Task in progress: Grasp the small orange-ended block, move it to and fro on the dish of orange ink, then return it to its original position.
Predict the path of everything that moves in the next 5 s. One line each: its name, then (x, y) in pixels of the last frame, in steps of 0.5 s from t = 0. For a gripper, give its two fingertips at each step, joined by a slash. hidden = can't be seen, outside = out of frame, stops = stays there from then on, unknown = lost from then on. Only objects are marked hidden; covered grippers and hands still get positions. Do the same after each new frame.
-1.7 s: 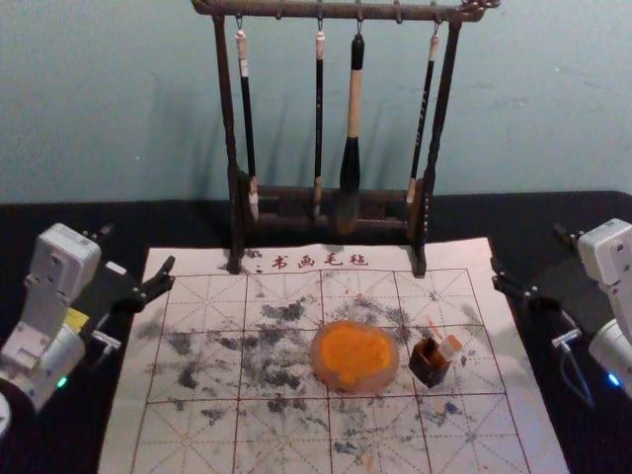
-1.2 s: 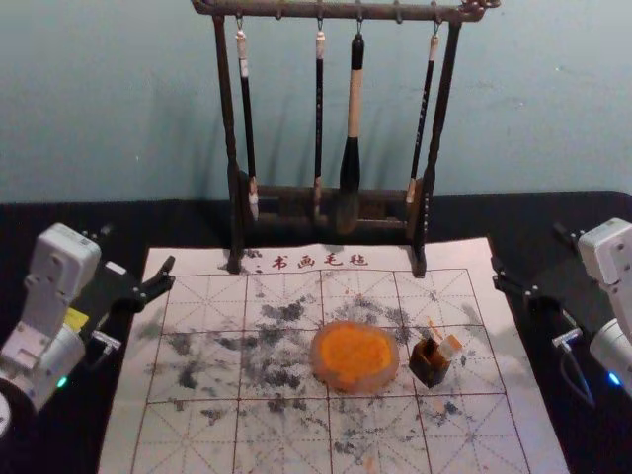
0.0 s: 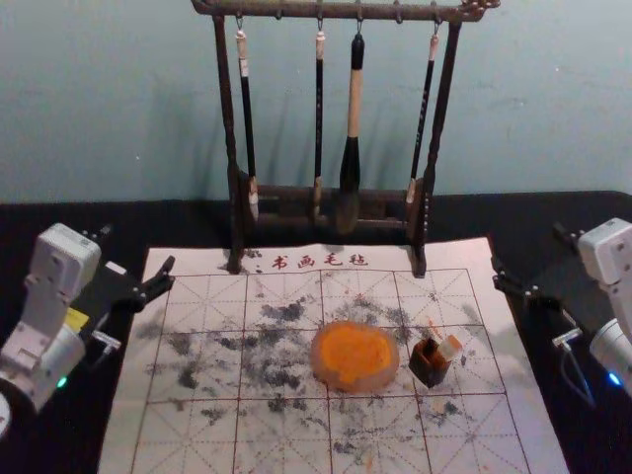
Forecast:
robot's right gripper: (498, 257)/(555, 226) (498, 255)/(555, 224) (486, 258)/(542, 228) (451, 313)/(501, 281) (433, 356)/(478, 323) (433, 357)/(478, 326) (430, 358)/(474, 328) (428, 359)/(473, 329) (432, 355)/(468, 331) (443, 348)/(459, 337) (451, 346)/(456, 342)

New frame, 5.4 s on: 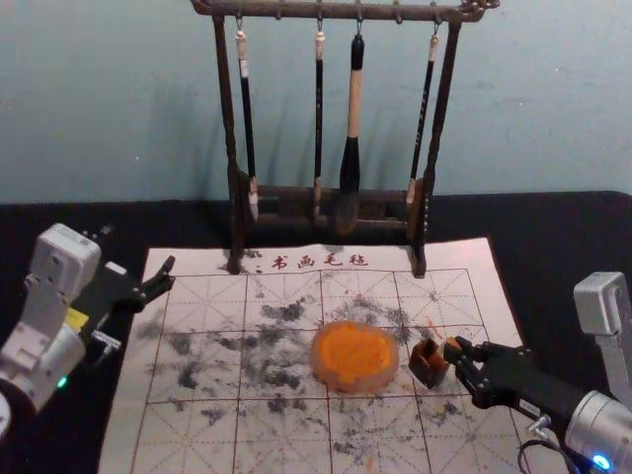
small orange-ended block: (442, 355) (442, 349) (448, 307) (418, 308) (388, 309) (366, 312) (357, 320) (348, 328) (346, 331) stops
robot's right gripper: (451, 346)/(456, 342) (452, 339)/(457, 335) (460, 296)/(465, 293) (431, 265)/(436, 260) (385, 290)/(389, 285) (366, 300)/(370, 295) (354, 309)/(358, 304) (347, 316)/(350, 310) (342, 322)/(346, 317) (345, 322)/(348, 317) (356, 316)/(359, 312)

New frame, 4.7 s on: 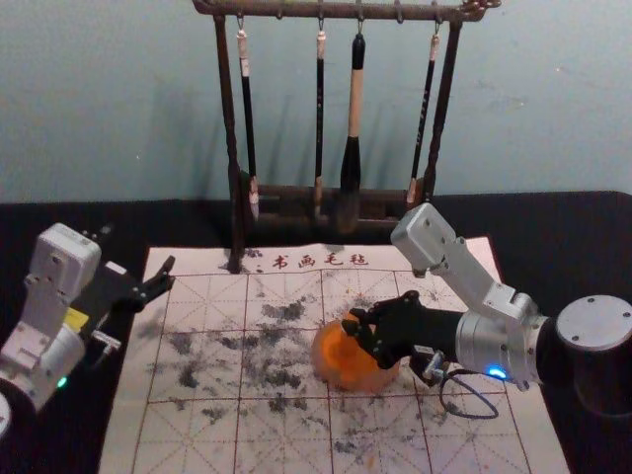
small orange-ended block: (348, 334) (349, 337) (350, 340) (354, 341) (368, 334) (369, 342) (364, 344) (362, 336) (369, 331) (377, 342) (368, 349)
robot's right gripper: (348, 320)/(352, 315) (360, 317)/(364, 312) (357, 330)/(360, 325) (350, 325)/(353, 320) (367, 311)/(370, 306) (373, 329)/(376, 324) (356, 336)/(360, 331) (351, 324)/(355, 319) (370, 317)/(373, 312) (380, 328)/(383, 323) (367, 336)/(371, 331)

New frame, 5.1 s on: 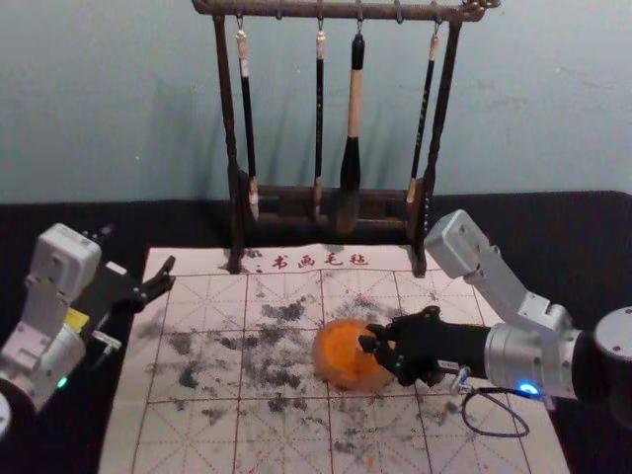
small orange-ended block: (365, 350) (363, 339) (370, 332) (375, 337) (374, 318) (425, 304) (445, 327) (441, 337) (438, 337) (435, 347) (433, 353)
robot's right gripper: (365, 337)/(369, 331) (358, 328)/(361, 323) (370, 316)/(374, 311) (376, 323)/(380, 318) (377, 304)/(380, 299) (427, 289)/(431, 285) (452, 313)/(456, 308) (447, 324)/(450, 319) (443, 323)/(447, 318) (439, 336)/(443, 332) (437, 342)/(440, 337)

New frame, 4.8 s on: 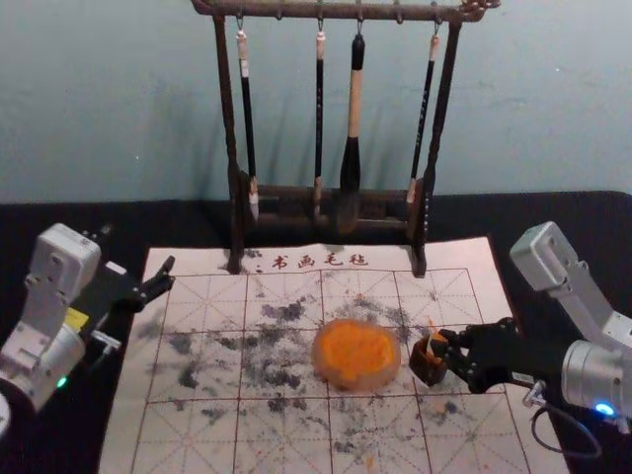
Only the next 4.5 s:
robot's right gripper: (437, 341)/(441, 336) (436, 342)/(440, 338) (437, 342)/(441, 337) (425, 351)/(445, 327) (418, 361)/(453, 318) (441, 266)/(494, 231) (497, 301)/(558, 276) stops

